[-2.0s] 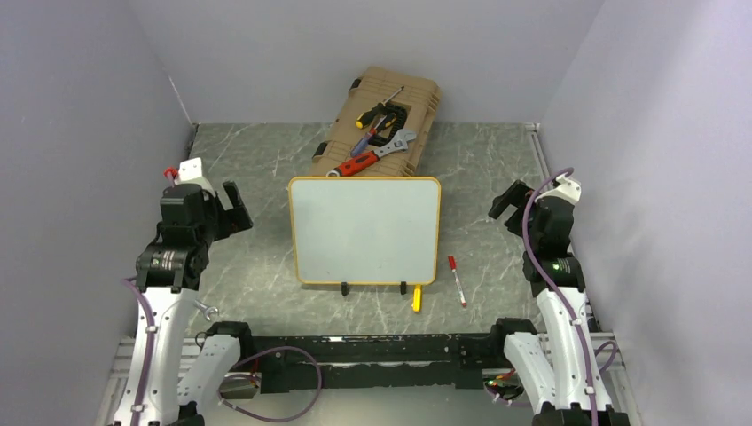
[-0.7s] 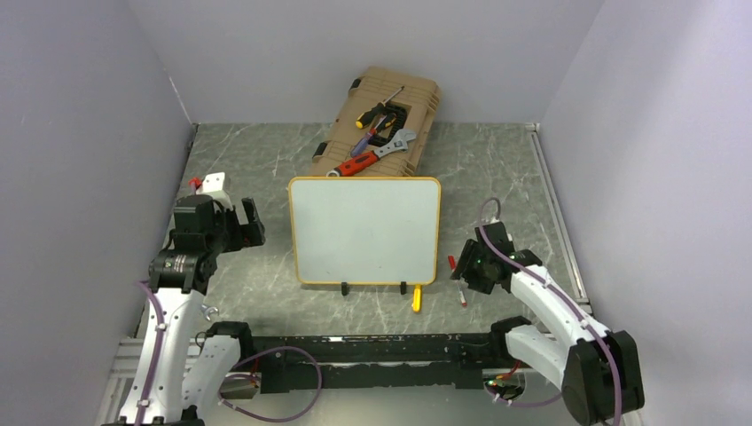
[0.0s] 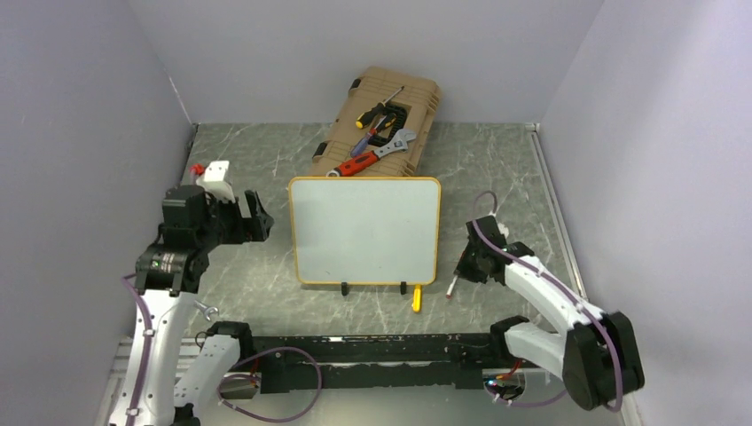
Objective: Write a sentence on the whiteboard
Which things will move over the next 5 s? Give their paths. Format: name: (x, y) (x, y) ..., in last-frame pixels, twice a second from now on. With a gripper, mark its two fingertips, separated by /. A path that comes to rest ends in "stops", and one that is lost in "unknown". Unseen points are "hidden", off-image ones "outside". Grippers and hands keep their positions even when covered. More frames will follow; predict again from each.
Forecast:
white marker: (456, 275) (452, 210) (374, 235) (359, 233) (359, 233) (354, 233) (354, 234) (355, 233) (355, 233) (351, 239) (350, 243)
red marker cap: hidden (459, 185) (367, 209) (351, 209) (349, 209) (340, 212) (340, 212) (342, 211) (343, 212) (337, 217) (335, 221)
robot's left gripper: (238, 220)/(272, 219) (267, 195)/(290, 190) (331, 197)/(351, 194) (349, 199)/(359, 197) (357, 201)/(359, 201) (346, 201)/(348, 200) (347, 202)/(349, 201) (344, 207)/(351, 202) (347, 206)/(350, 204) (340, 209)/(343, 208) (337, 213)/(339, 212)
robot's right gripper: (458, 273)/(459, 273) (453, 208)/(453, 208) (373, 232)/(374, 231) (357, 230)/(358, 229) (358, 229)/(359, 229) (354, 241)/(364, 234) (347, 245)/(352, 240) (349, 240)/(350, 239) (350, 241)/(351, 240) (347, 245)/(349, 244) (345, 252)/(346, 250)

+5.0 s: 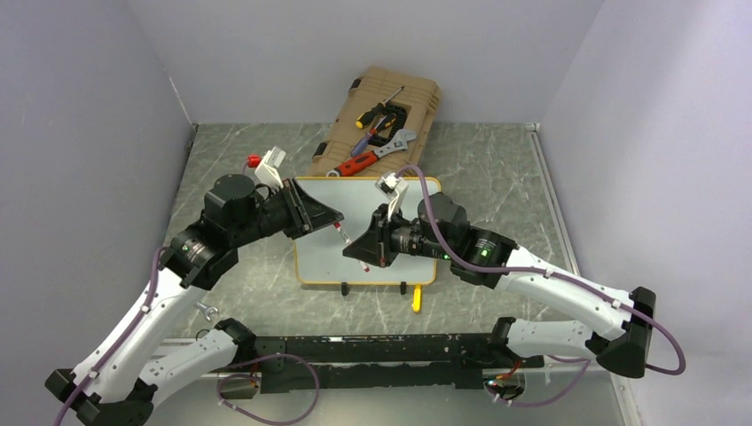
white marker: (350, 244) (362, 259) (372, 252) (390, 238) (395, 233) (397, 232) (403, 234) (397, 236) (380, 234) (357, 230) (354, 227)
red marker cap: (335, 221) (305, 198) hidden (267, 251) (270, 262) (275, 258) stops
robot's left gripper: (337, 213)/(339, 212) (307, 192)/(310, 190) (280, 201)/(284, 199) (265, 253)/(268, 250) (269, 264)/(272, 261) (264, 271)/(276, 259) (247, 248)/(269, 227) (238, 211)/(267, 201) (249, 190)/(272, 181) (259, 208)/(280, 202) (269, 206)/(288, 203)
robot's right gripper: (345, 252)/(346, 250) (359, 269)/(360, 267) (367, 261)/(369, 260) (387, 245)/(389, 243) (390, 239)/(393, 238) (391, 239)/(393, 237) (398, 241)/(400, 240) (400, 242)/(403, 241) (375, 240)/(377, 239) (351, 237)/(353, 236) (350, 235)/(353, 234)

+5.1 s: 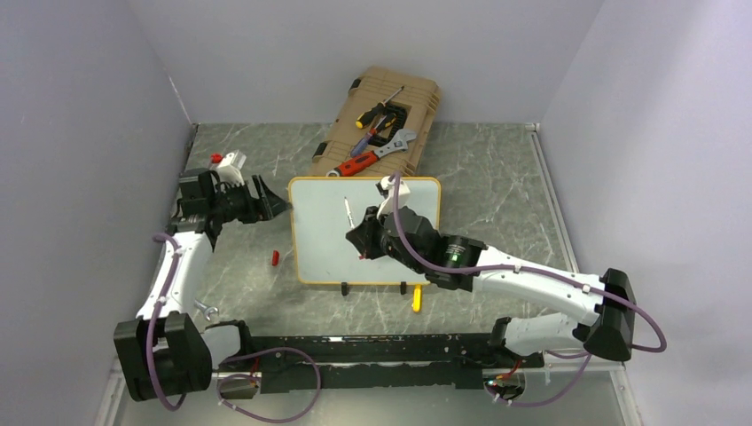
white marker: (354, 227) (349, 232) (343, 230) (324, 221) (316, 221) (315, 221) (315, 217) (316, 218) (316, 224) (318, 232) (317, 226)
robot's left gripper: (271, 207)/(290, 204) (276, 209)/(293, 207) (286, 210)/(296, 209) (294, 211)/(300, 211) stops
robot's right gripper: (349, 234)/(352, 234) (346, 239)/(348, 238) (342, 239)/(344, 238) (320, 225)/(322, 224) (315, 228)/(317, 227) (314, 228)/(316, 227) (313, 222)/(316, 221) (315, 224)/(317, 224) (316, 230)/(318, 230) (317, 241)/(319, 240) (316, 233)/(318, 233)

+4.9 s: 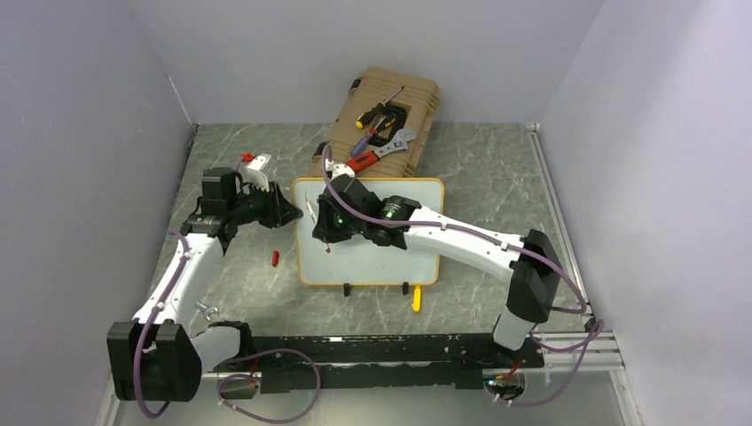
white marker: (317, 226) (315, 224) (317, 224) (317, 225) (321, 224) (326, 224) (322, 218) (324, 217) (326, 231) (331, 233) (332, 227)
robot's right gripper: (316, 234)/(318, 233) (313, 231)/(315, 231) (316, 230)/(319, 230) (317, 232)/(320, 232) (319, 232)/(322, 232) (325, 232)/(327, 231) (320, 222)/(322, 222) (322, 223)/(324, 222) (326, 239)/(328, 239) (330, 241)/(333, 241) (331, 234)/(333, 233)

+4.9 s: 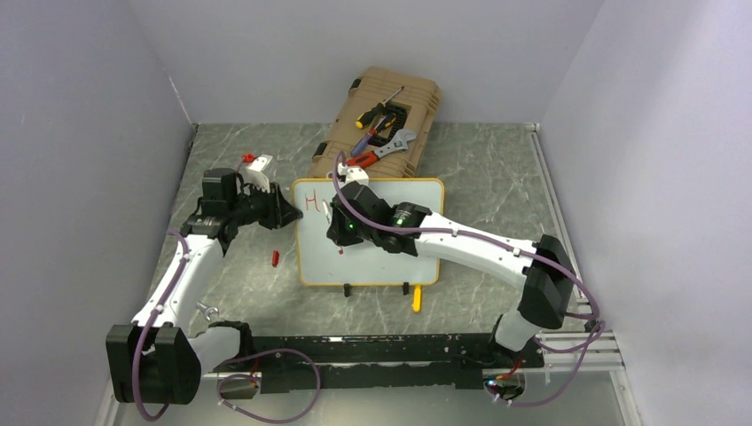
robot's right gripper: (331, 234)/(333, 233) (330, 234)/(332, 233) (330, 239)/(332, 238) (331, 244)/(333, 243) (333, 240)/(335, 240) (329, 239)/(331, 238) (328, 237)/(330, 236) (334, 235)/(336, 235) (342, 248)/(344, 247) (334, 238)/(336, 238) (339, 235)/(342, 235)

